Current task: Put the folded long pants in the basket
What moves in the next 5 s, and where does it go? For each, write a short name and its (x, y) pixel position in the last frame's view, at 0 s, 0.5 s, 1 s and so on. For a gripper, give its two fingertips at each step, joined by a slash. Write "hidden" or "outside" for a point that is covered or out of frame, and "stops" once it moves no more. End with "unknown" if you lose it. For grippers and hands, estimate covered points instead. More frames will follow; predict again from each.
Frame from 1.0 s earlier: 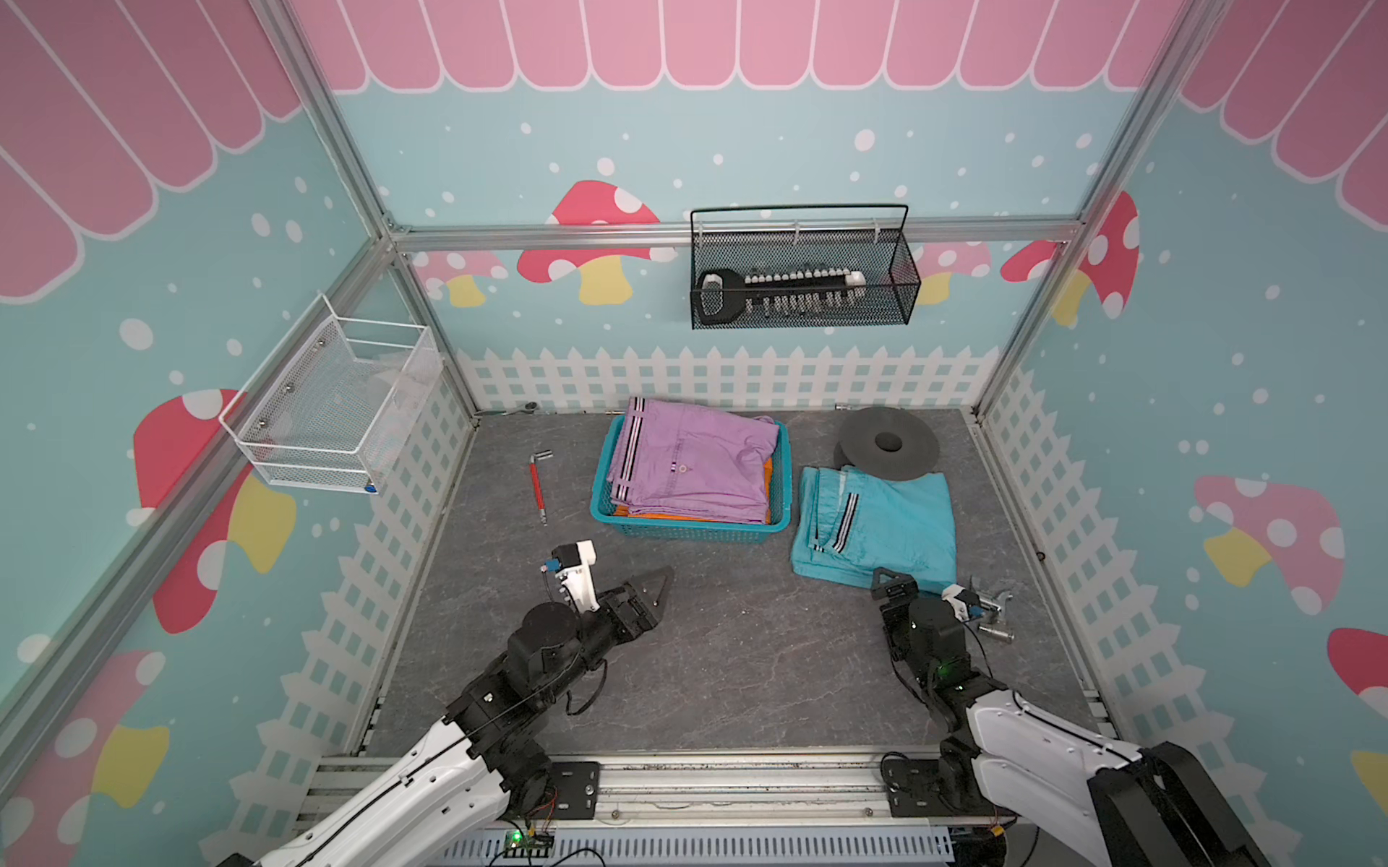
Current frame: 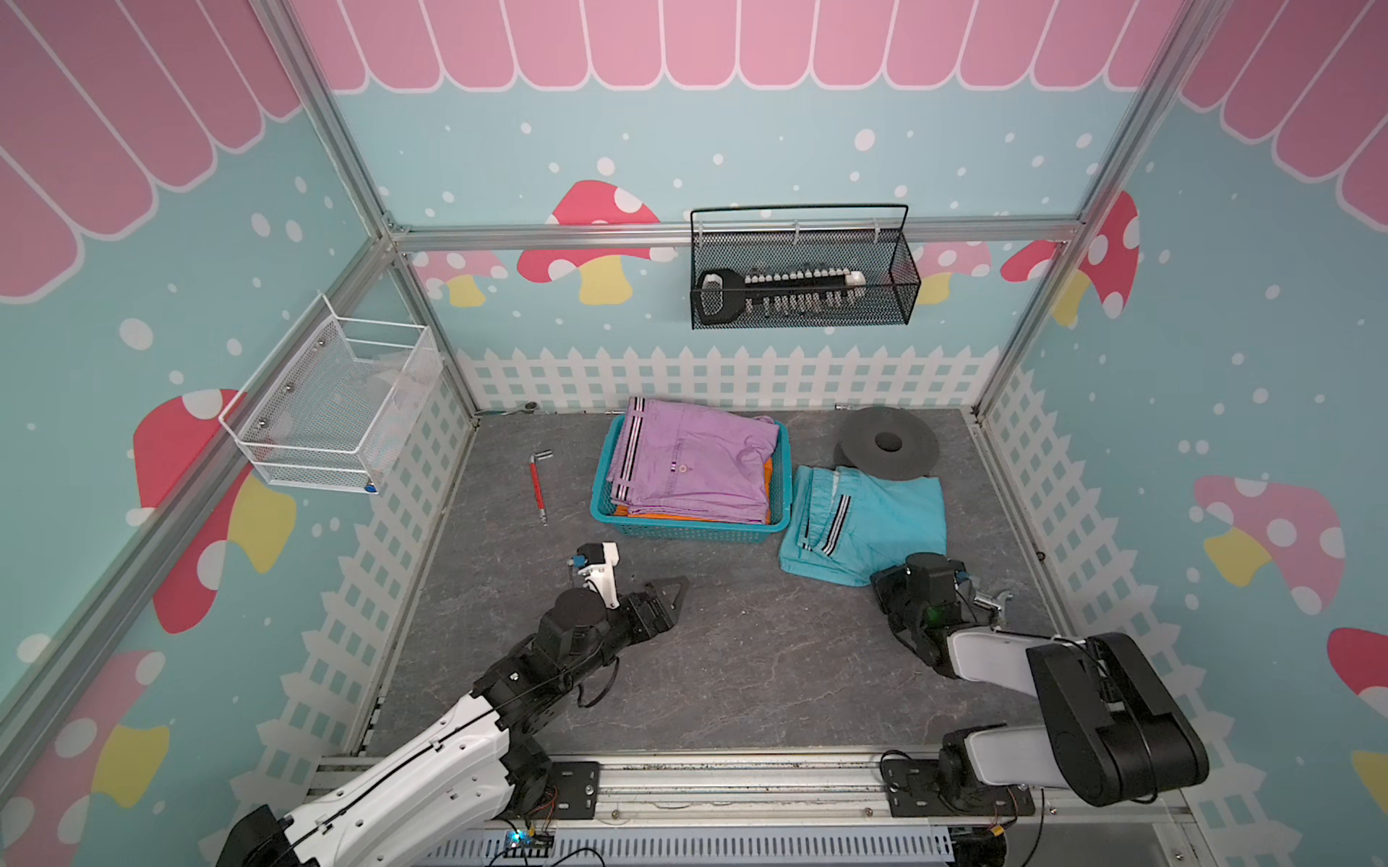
folded turquoise pants: (863, 527) (837, 562) (832, 587) (825, 597) (817, 609) (812, 618) (797, 620) (765, 620) (752, 618) (745, 617) (733, 587)
robot's left gripper: (650, 596)/(687, 582) (685, 608)/(724, 596) (710, 605)/(748, 595) (724, 596)/(761, 588) (732, 593)/(768, 584) (739, 596)/(766, 590) (744, 603)/(745, 603) (697, 604)/(699, 604) (682, 606)/(684, 605) (679, 604)/(681, 603) (678, 591)/(679, 591)
robot's right gripper: (876, 576)/(877, 578) (847, 620)/(848, 622) (847, 650)/(848, 651) (840, 645)/(841, 646) (832, 648)/(834, 649) (817, 654)/(833, 652) (830, 643)/(851, 636) (824, 606)/(852, 608) (814, 616)/(850, 620) (800, 600)/(816, 601) (802, 583)/(804, 582)

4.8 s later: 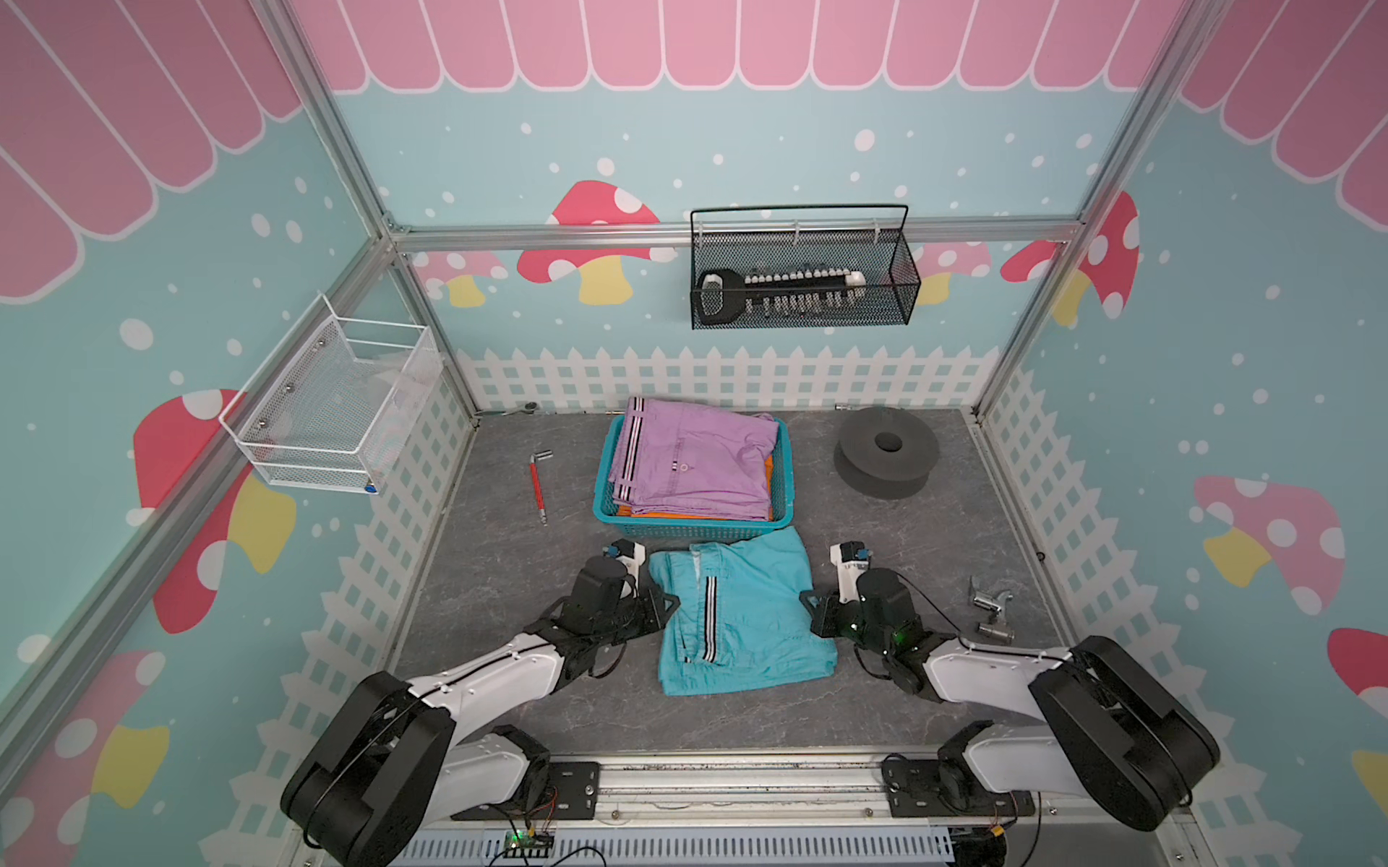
folded turquoise pants: (742, 616) (719, 543) (697, 471) (693, 455) (696, 463) stops
robot's left gripper: (676, 603)/(677, 602) (676, 521)/(677, 520) (645, 411)/(646, 410) (651, 435)/(652, 434) (643, 442)/(644, 441) (631, 465)/(645, 451) (689, 437)/(690, 436) (676, 492)/(677, 491) (691, 395)/(692, 395) (687, 420)/(688, 420) (548, 452)/(603, 451)
robot's right gripper: (802, 595)/(804, 595) (812, 533)/(813, 533) (736, 434)/(738, 434) (743, 445)/(745, 445) (749, 447)/(751, 447) (749, 455)/(758, 455) (736, 440)/(751, 437) (734, 499)/(748, 496) (712, 407)/(727, 404) (720, 430)/(735, 427) (830, 497)/(861, 488)

